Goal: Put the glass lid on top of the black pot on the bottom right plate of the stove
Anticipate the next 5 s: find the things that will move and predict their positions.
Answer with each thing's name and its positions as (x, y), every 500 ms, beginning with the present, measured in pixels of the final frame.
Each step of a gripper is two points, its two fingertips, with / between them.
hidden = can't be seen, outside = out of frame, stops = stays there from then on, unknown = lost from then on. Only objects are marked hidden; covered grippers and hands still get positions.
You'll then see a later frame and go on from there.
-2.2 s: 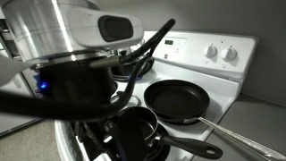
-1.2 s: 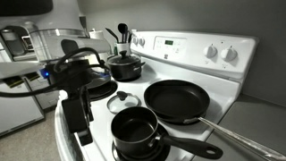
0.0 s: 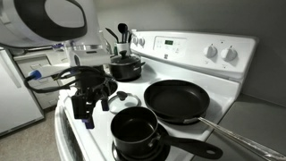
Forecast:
glass lid with black knob: (123, 103) (123, 103) (123, 103) (123, 103) (123, 103) (126, 100) (127, 100) (126, 99) (125, 99) (122, 96) (123, 89)
black two-finger gripper: (90, 128)/(105, 110) (92, 109)/(110, 97) (98, 98)/(116, 89) (103, 96)/(122, 86) (111, 105)/(129, 95) (118, 103)/(133, 93) (119, 100)/(133, 91) (120, 98)/(131, 91) (121, 97)/(127, 93) (117, 93)/(123, 90) (117, 86)/(124, 84)

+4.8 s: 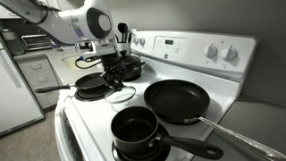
glass lid with black knob: (120, 94) (127, 82) (138, 72) (150, 73) (152, 83) (130, 93) (116, 99) (122, 107) (127, 115) (132, 121) (132, 120)
black two-finger gripper: (114, 91)/(121, 89) (121, 79)/(128, 76) (132, 69)/(139, 66) (144, 70)/(152, 67) (146, 80)/(155, 76) (124, 88)/(135, 86) (110, 93)/(123, 90) (115, 101)/(128, 99) (120, 110)/(133, 107) (124, 115)/(136, 112) (124, 115)/(137, 112)

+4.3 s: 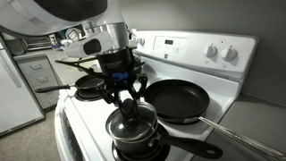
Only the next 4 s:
glass lid with black knob: (131, 121) (132, 120) (132, 120) (132, 121) (130, 123) (128, 126) (127, 126) (125, 126) (123, 126)
black saucepan with long handle: (144, 133) (144, 133) (144, 133) (143, 133) (142, 133) (139, 133) (137, 133) (135, 132) (134, 132)
black two-finger gripper: (123, 115)/(136, 112) (124, 115)/(137, 112) (124, 115)/(137, 112) (125, 115)/(137, 112) (124, 117)/(136, 114) (122, 119)/(135, 116) (118, 119)/(137, 116) (114, 120)/(140, 115) (111, 120)/(143, 114)

